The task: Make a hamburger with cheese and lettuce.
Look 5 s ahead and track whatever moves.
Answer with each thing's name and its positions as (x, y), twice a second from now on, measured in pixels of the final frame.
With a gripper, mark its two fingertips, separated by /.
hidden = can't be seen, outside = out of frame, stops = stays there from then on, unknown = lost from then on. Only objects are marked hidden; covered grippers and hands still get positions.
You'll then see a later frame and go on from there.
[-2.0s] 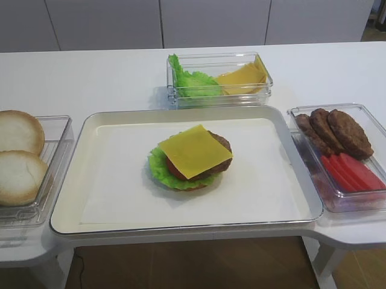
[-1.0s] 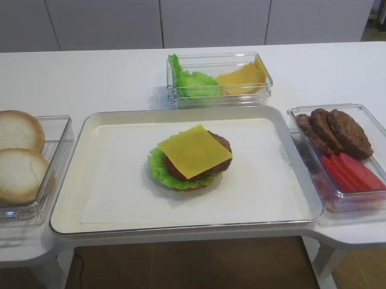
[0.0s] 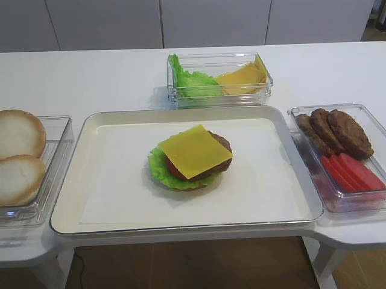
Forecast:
sesame top bun: hidden (36, 92) (147, 83) (162, 94) (171, 101) hidden hidden hidden hidden hidden hidden
black robot gripper: outside (29, 77)/(48, 68) (145, 81)/(158, 75) (162, 96)/(172, 85) (175, 110)/(184, 96) (183, 122)/(191, 107) (188, 129)/(196, 113) (188, 129)/(196, 113) (188, 129)/(196, 113) (189, 131)/(197, 114) (192, 136)/(200, 119)

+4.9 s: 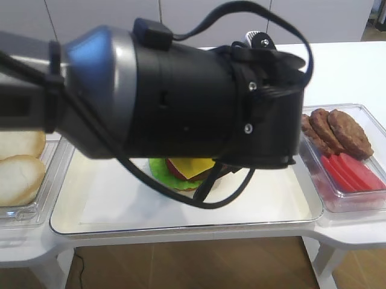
black robot gripper: (192, 136)/(200, 119) (193, 137)/(200, 120) (194, 139)/(199, 121) (198, 144)/(202, 125) (200, 146)/(202, 127) (201, 146)/(202, 127) (201, 147)/(202, 127) (202, 147)/(201, 127) (202, 147)/(200, 127) stops

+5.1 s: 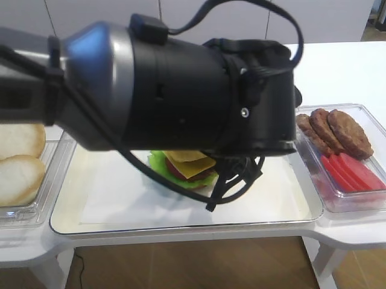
sesame top bun: (192, 137) (192, 137) (193, 138) (193, 138) (193, 138) (193, 139) (194, 142) (195, 147) stops
black robot gripper: (204, 148)/(198, 128) (204, 149)/(198, 129) (206, 149)/(199, 129) (205, 148)/(198, 129) (206, 149)/(198, 130) (208, 151)/(199, 130) (210, 153)/(200, 130) (217, 157)/(204, 126) (225, 158)/(210, 119) (172, 113)/(127, 85) (82, 55)/(24, 42)

